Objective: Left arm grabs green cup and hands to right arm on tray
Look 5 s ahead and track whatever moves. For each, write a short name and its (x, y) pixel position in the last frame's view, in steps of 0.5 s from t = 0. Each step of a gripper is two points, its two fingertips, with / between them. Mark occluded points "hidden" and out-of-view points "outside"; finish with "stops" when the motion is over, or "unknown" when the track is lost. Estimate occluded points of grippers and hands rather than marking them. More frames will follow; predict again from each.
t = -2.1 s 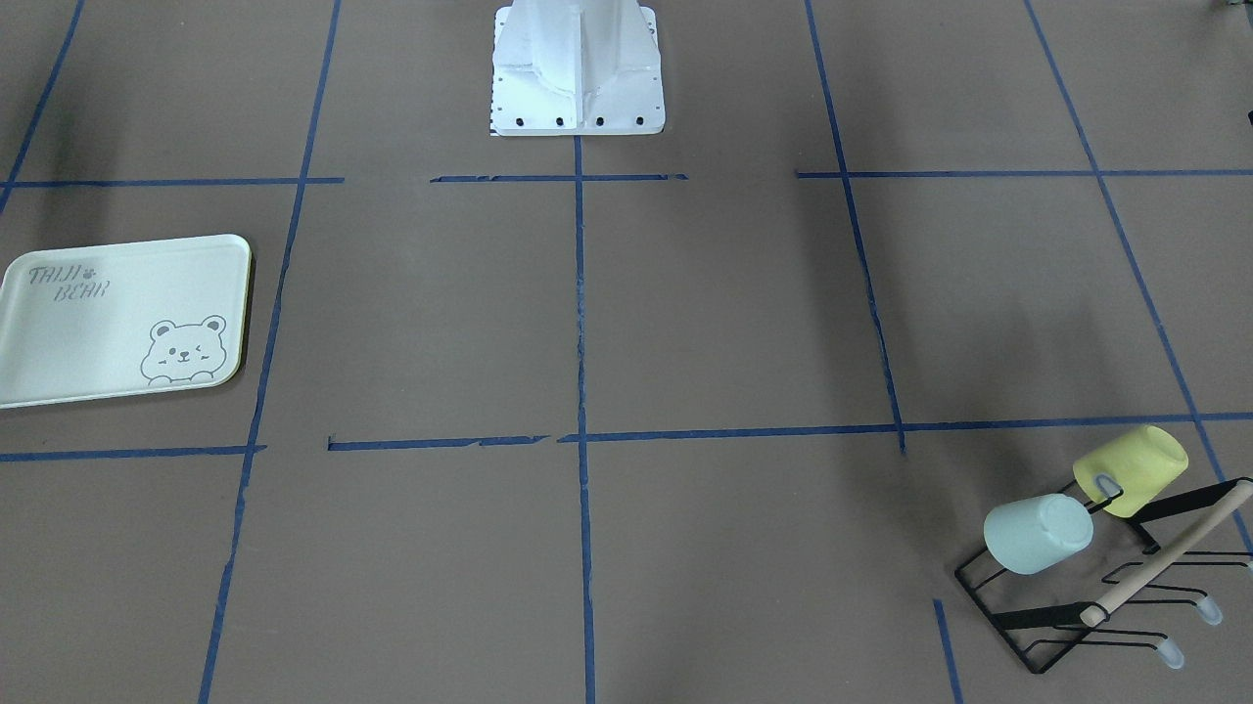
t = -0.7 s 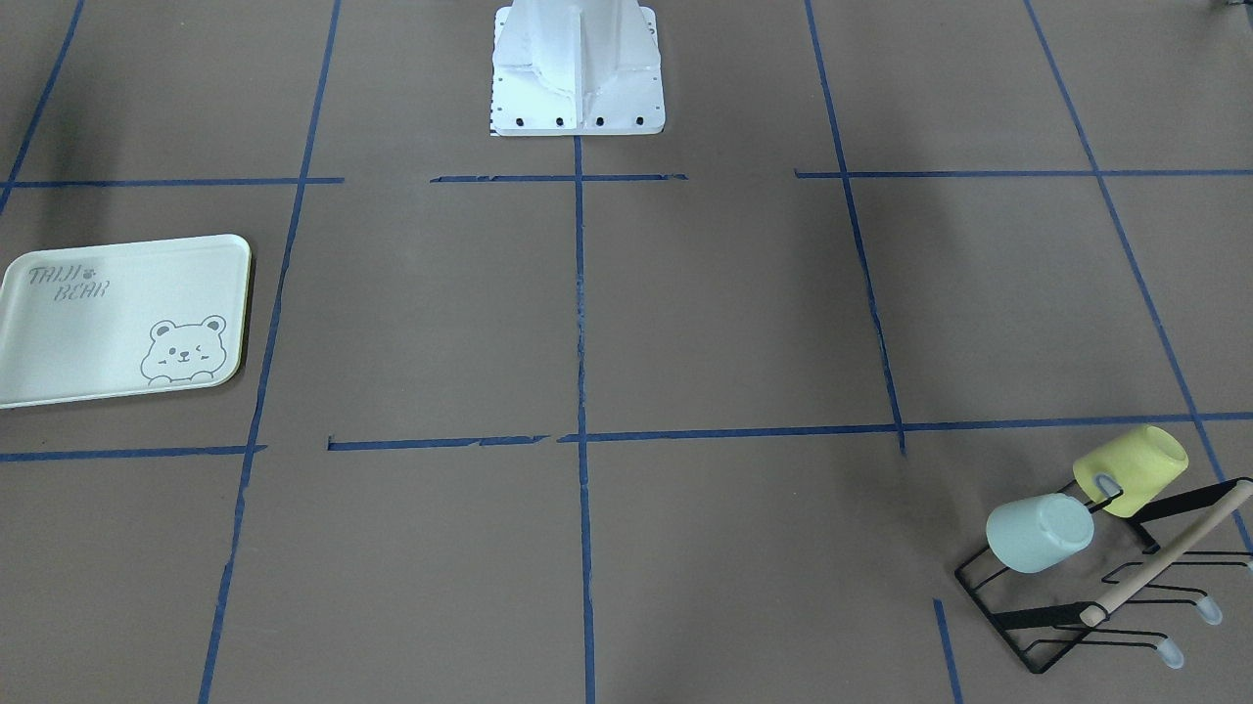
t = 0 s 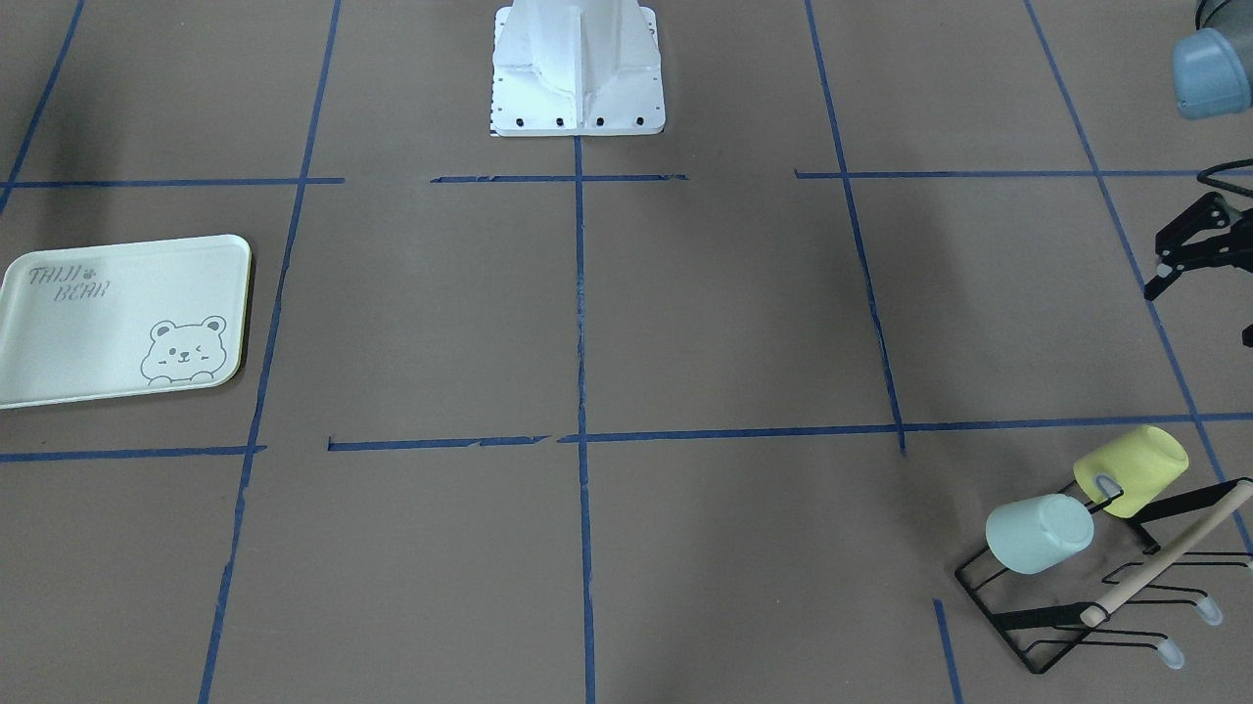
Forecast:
pale green cup: (1040, 532) (1040, 532) (1040, 532) (1040, 532) (1040, 532) (1040, 532) (1048, 535) (1065, 541) (1082, 547) (1031, 503) (979, 458)
robot's left gripper: (1240, 338)/(1150, 297) (1208, 428)/(1117, 387) (1150, 486)/(1058, 449) (1112, 513)/(1025, 478) (1098, 524)/(1013, 490) (1086, 536)/(1002, 502) (1089, 539)/(1005, 506) (1081, 539)/(1011, 512) (1111, 542)/(1046, 518) (1165, 479)/(1090, 455) (1111, 428)/(1037, 411)

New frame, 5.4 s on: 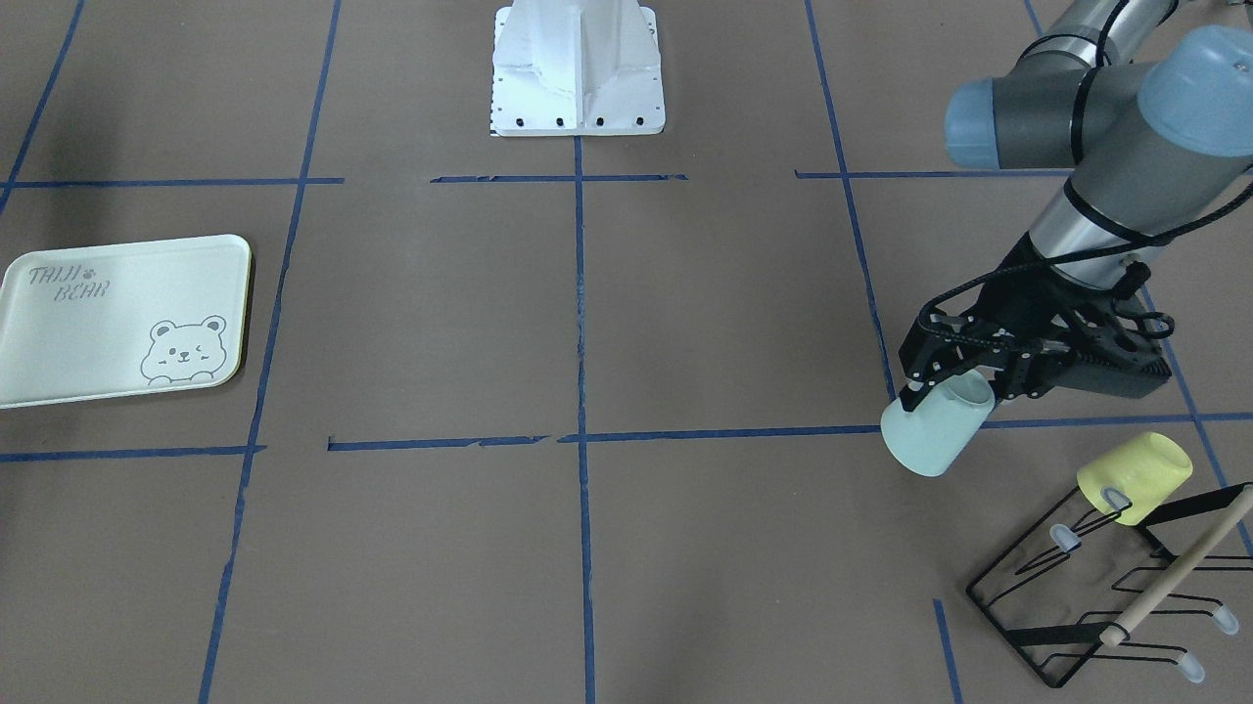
pale green cup: (938, 422) (862, 399) (779, 330) (696, 254) (645, 183) (608, 114) (586, 74) (578, 66) (570, 58) stops
robot's left gripper: (973, 415)/(913, 405) (884, 386)/(835, 381) (805, 326)/(771, 315) (713, 261)/(689, 243) (634, 166)/(616, 136) (607, 110)/(595, 71) (593, 83)/(582, 42) (585, 72)/(574, 31) (576, 67)/(565, 26) stops
robot's right gripper: outside (24, 277)/outside (191, 231)/(143, 261) (360, 148)/(336, 195) (458, 41)/(453, 103) (510, 23)/(508, 86) (530, 18)/(528, 84) (538, 14)/(537, 81) (538, 12)/(538, 79) (547, 17)/(545, 71) (557, 31)/(555, 56)

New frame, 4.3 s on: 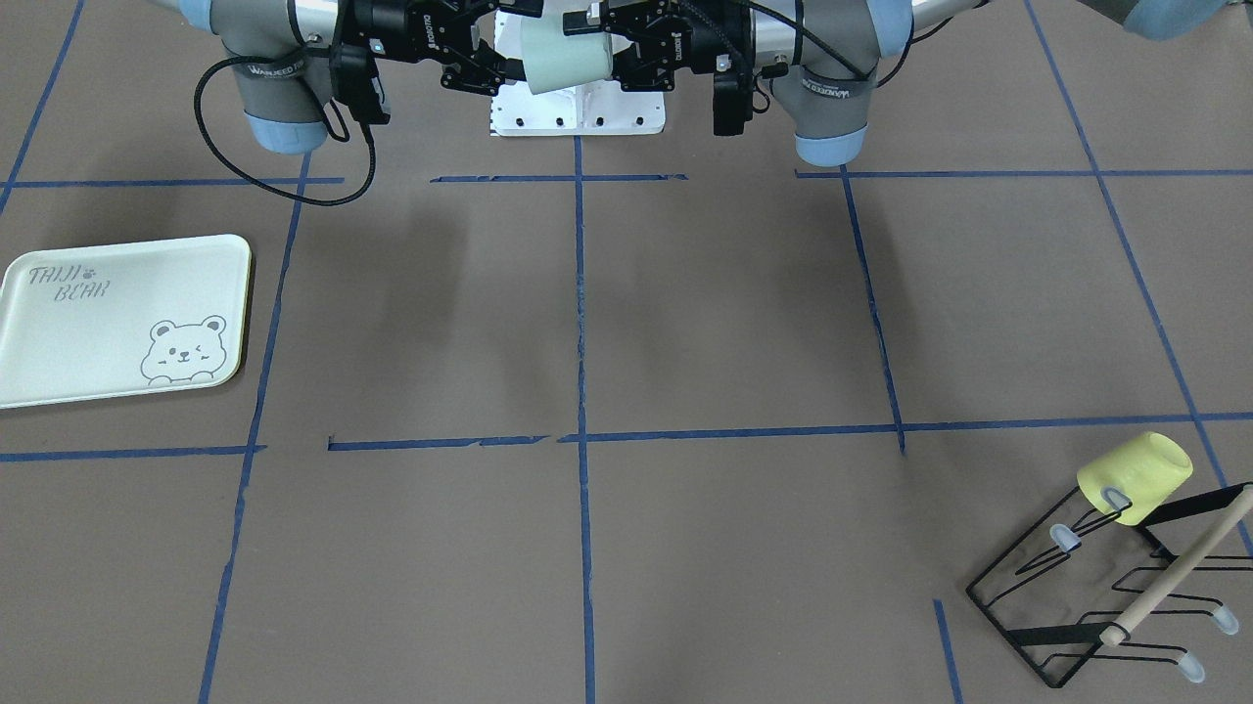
pale green cup: (566, 53) (566, 53) (566, 53) (563, 53) (549, 100) (531, 169) (473, 243) (348, 257) hidden hidden hidden
robot's left gripper: (573, 66)/(562, 26) (573, 66)/(562, 26) (574, 66)/(563, 26) (587, 77)/(572, 21) (611, 126)/(596, 74) (684, 243)/(657, 216) (841, 324)/(801, 311) (976, 343)/(920, 333) (1157, 295)/(1081, 279) outside/(1230, 223) outside
robot's right gripper: (542, 14)/(541, 75) (554, 26)/(552, 62) (558, 33)/(557, 52) (552, 32)/(552, 35) (545, 38)/(545, 41) (543, 123)/(542, 125) (500, 240)/(498, 241) (390, 256)/(387, 257) (247, 269)/(243, 270) (26, 260)/(22, 261) outside

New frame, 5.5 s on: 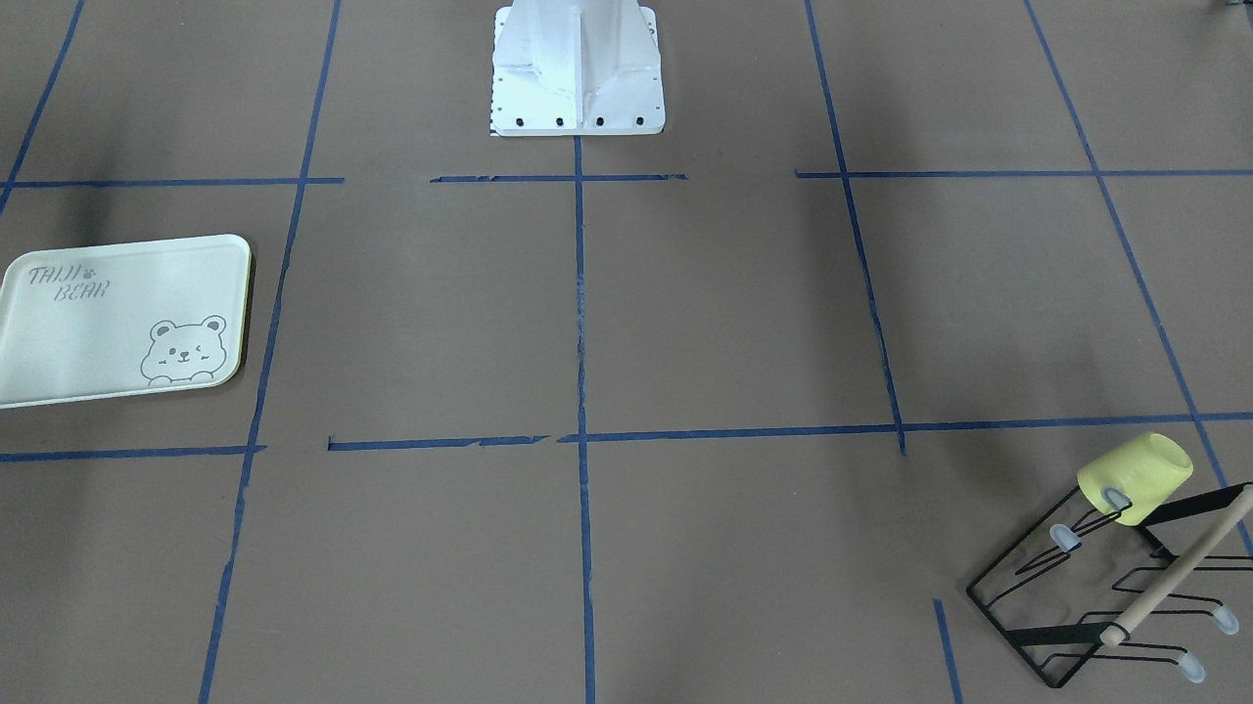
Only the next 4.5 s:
pale green cup: hidden hidden (32, 305) (50, 308) (68, 311) (80, 313) stops
robot's right gripper: outside outside (47, 305)/(43, 305) (88, 316)/(85, 317) (107, 314)/(76, 318) (80, 280)/(1, 299) outside outside outside outside

